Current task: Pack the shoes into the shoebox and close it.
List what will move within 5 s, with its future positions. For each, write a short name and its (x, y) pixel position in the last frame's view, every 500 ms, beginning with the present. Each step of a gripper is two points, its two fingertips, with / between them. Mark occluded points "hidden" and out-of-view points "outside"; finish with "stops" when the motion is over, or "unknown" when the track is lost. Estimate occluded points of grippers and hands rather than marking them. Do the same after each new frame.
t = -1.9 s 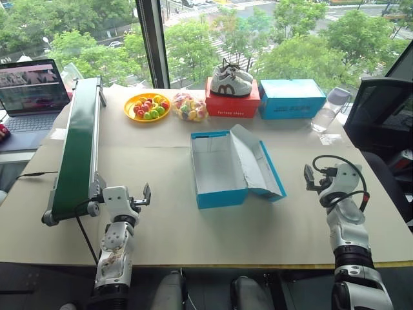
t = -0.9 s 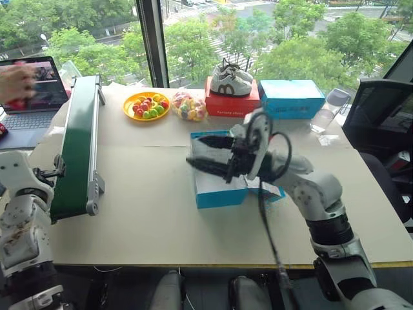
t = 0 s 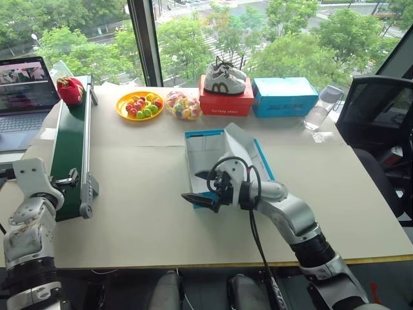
red shoe: (70, 91) (70, 107) (66, 124) (63, 146) (65, 158) (148, 138) (194, 132) (200, 132) (209, 124) (213, 148) (220, 164)
left gripper: (27, 170)/(75, 169) (36, 173)/(81, 172) (37, 173)/(81, 172) (38, 172)/(83, 171) (49, 166)/(82, 168) (137, 148)/(161, 153) (183, 143)/(205, 150) (189, 142)/(212, 149) (188, 148)/(214, 158) (180, 157)/(202, 171) (178, 162)/(199, 178)
right gripper: (181, 196)/(194, 174) (186, 191)/(200, 170) (187, 188)/(202, 169) (188, 187)/(203, 168) (188, 184)/(204, 165) (193, 140)/(199, 141) (196, 125)/(203, 135) (204, 127)/(208, 134) (214, 121)/(217, 129) (217, 143)/(220, 148) (221, 158)/(224, 161)

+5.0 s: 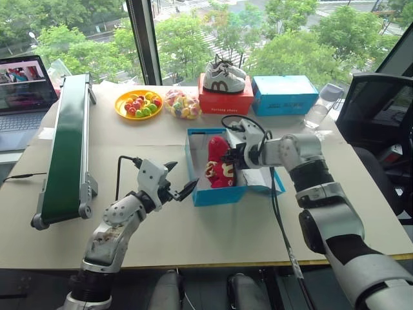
red shoe: (220, 164) (217, 169) stops
red shoe: hidden hidden hidden hidden (65, 72) (71, 83) (71, 98) (69, 115) (66, 135) (66, 154) (91, 152)
left gripper: (178, 162)/(199, 178) (173, 160)/(196, 176) (90, 158)/(125, 162) (32, 169)/(76, 165) (36, 174)/(79, 171) (44, 171)/(88, 170) (46, 171)/(89, 169) (46, 170)/(89, 169) (45, 169)/(89, 168) (45, 170)/(85, 169) (77, 161)/(105, 162)
right gripper: (221, 158)/(224, 161) (211, 153)/(216, 154) (187, 142)/(197, 134) (178, 169)/(192, 151) (185, 185)/(200, 165) (188, 179)/(205, 162) (190, 179)/(207, 162) (190, 179)/(207, 161) (190, 179)/(207, 161) (190, 178)/(207, 161) (194, 170)/(211, 149)

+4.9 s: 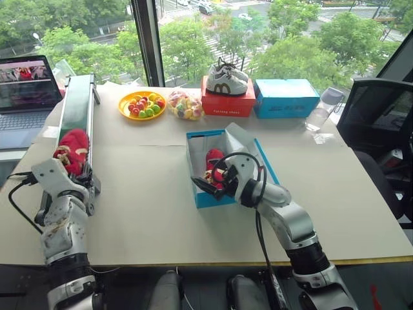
red shoe: (72, 152) (167, 148) (199, 150) (202, 152) (199, 147) (208, 123) (204, 129) (199, 149) (201, 161) (196, 165) (197, 167)
blue shoebox with hinged lid: (226, 167) (221, 167) (223, 167) (224, 167) (224, 167) (224, 167) (223, 167) stops
left gripper: (57, 163)/(87, 163) (158, 154)/(177, 159) (190, 154)/(206, 164) (192, 156)/(208, 167) (190, 155)/(208, 169) (161, 142)/(185, 156) (154, 156)/(175, 175) (161, 169)/(177, 193) (159, 165)/(173, 191) (160, 163)/(174, 189) (163, 162)/(178, 188)
right gripper: (191, 178)/(208, 161) (208, 138)/(223, 102) (202, 167)/(197, 139) (213, 159)/(208, 140) (213, 153)/(208, 136) (210, 133)/(211, 122) (199, 135)/(206, 128) (195, 151)/(202, 143) (199, 160)/(205, 152) (193, 166)/(201, 158) (200, 161)/(210, 153)

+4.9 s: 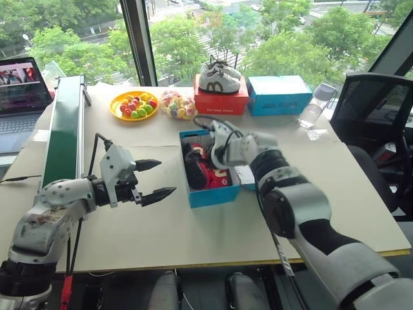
red shoe: (218, 169) (219, 169) (219, 169) (210, 167) (199, 165) (201, 164) (201, 164) (198, 163) (196, 162) (205, 158) (207, 159)
red shoe: (197, 167) (197, 167) (197, 167) (188, 166) (177, 164) (179, 163) (179, 164) (177, 164) (174, 164) (184, 163) (185, 162)
blue shoebox with hinged lid: (220, 166) (221, 166) (221, 166) (214, 163) (204, 159) (203, 161) (203, 162) (201, 161) (199, 161) (202, 157) (204, 158)
left gripper: (162, 162)/(177, 188) (168, 163)/(182, 188) (174, 163)/(187, 189) (175, 162)/(188, 187) (176, 161)/(189, 187) (173, 160)/(187, 184) (169, 159)/(185, 183) (168, 157)/(185, 181) (168, 156)/(185, 180) (153, 155)/(171, 176) (151, 153)/(170, 174)
right gripper: (193, 155)/(204, 146) (228, 184)/(234, 180) (263, 213)/(265, 215) (266, 186)/(269, 187) (270, 146)/(274, 145) (259, 168)/(262, 168) (242, 194)/(244, 195) (229, 183)/(231, 182) (217, 172)/(219, 170) (234, 158)/(237, 156) (247, 176)/(248, 174)

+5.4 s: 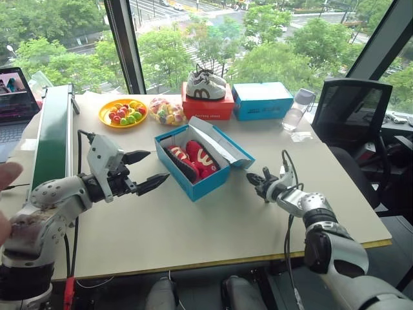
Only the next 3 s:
blue shoebox with hinged lid: (199, 159) (199, 158) (200, 156) (198, 151) (191, 160) (196, 159) (201, 159)
left gripper: (151, 152)/(170, 174) (150, 152)/(169, 173) (150, 152)/(169, 173) (148, 152)/(168, 173) (139, 153)/(161, 174) (128, 156)/(152, 169) (119, 158)/(145, 165)
right gripper: (247, 175)/(248, 173) (242, 170)/(244, 168) (236, 160)/(239, 158) (231, 147)/(234, 145) (199, 163)/(201, 162) (207, 144)/(210, 143) (214, 129)/(217, 127)

